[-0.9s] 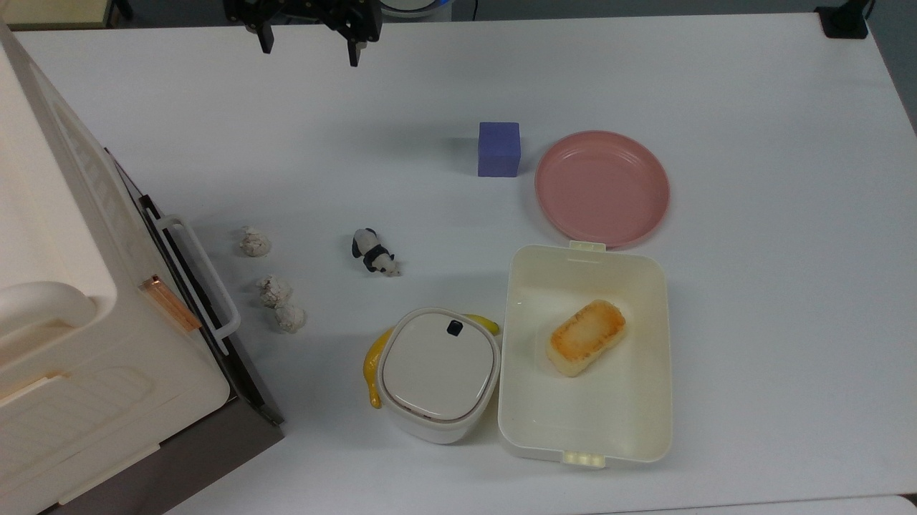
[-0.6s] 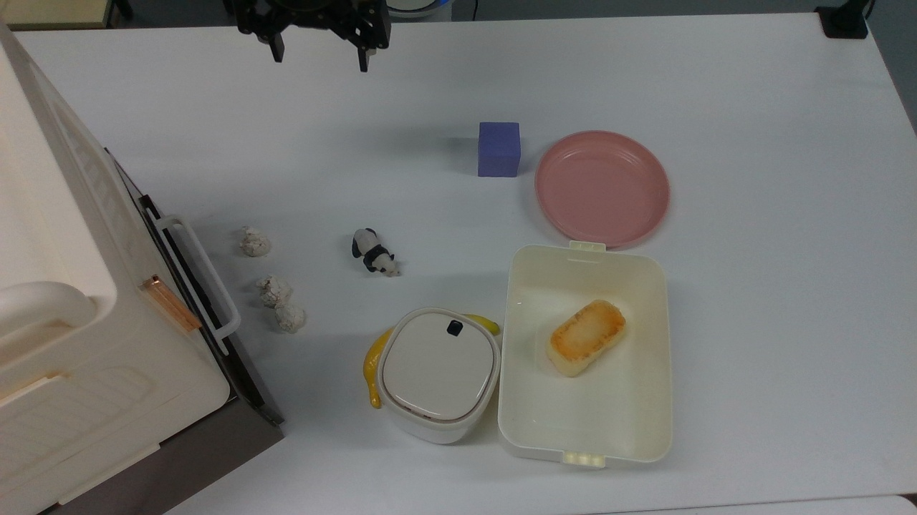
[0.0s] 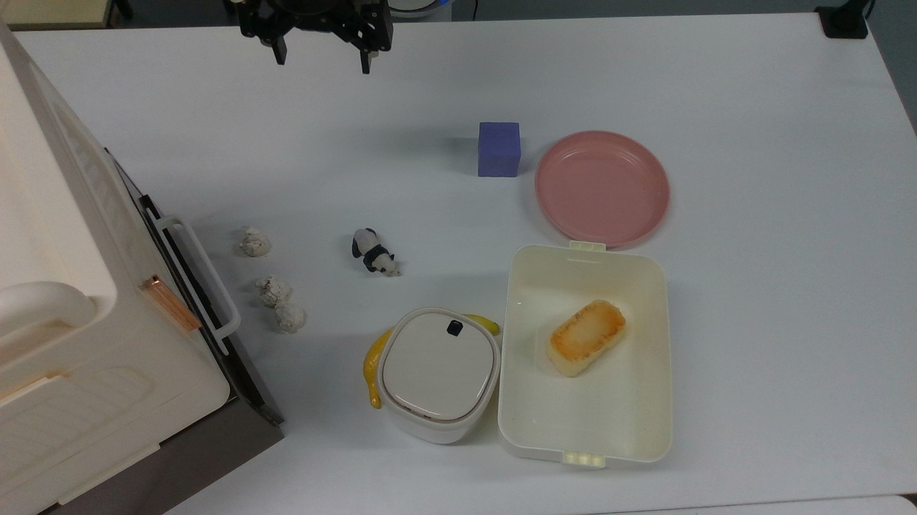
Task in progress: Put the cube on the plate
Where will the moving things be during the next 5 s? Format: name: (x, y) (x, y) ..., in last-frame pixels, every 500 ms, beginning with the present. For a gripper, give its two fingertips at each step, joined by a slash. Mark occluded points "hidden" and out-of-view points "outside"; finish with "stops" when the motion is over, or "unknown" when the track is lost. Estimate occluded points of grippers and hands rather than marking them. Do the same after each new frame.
purple cube: (499, 149) (499, 149) (499, 149) (499, 149) (499, 149) (502, 148) (503, 147) (503, 147) (502, 147) (519, 139) (551, 162)
gripper: (288, 61)/(365, 69) (337, 88)/(410, 90) (440, 129)/(506, 128) (491, 155)/(549, 155) (483, 162)/(539, 163) (475, 159)/(532, 162) (452, 133)/(511, 133) (464, 143)/(522, 142) (477, 160)/(533, 161) (488, 148)/(523, 147) (542, 157)/(582, 161)

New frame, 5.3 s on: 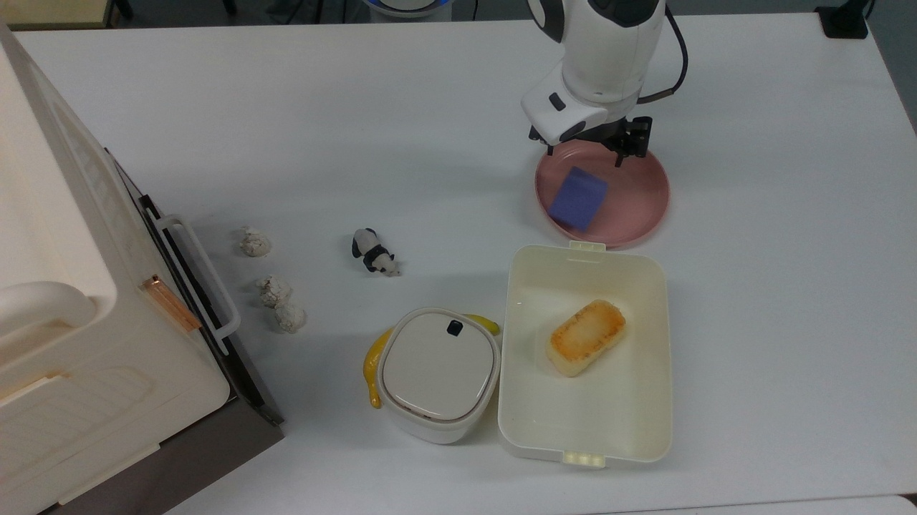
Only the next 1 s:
purple cube: (579, 199) (581, 187) (586, 179)
gripper: (556, 153)/(616, 162) (520, 124)/(587, 133) (339, 81)/(414, 90)

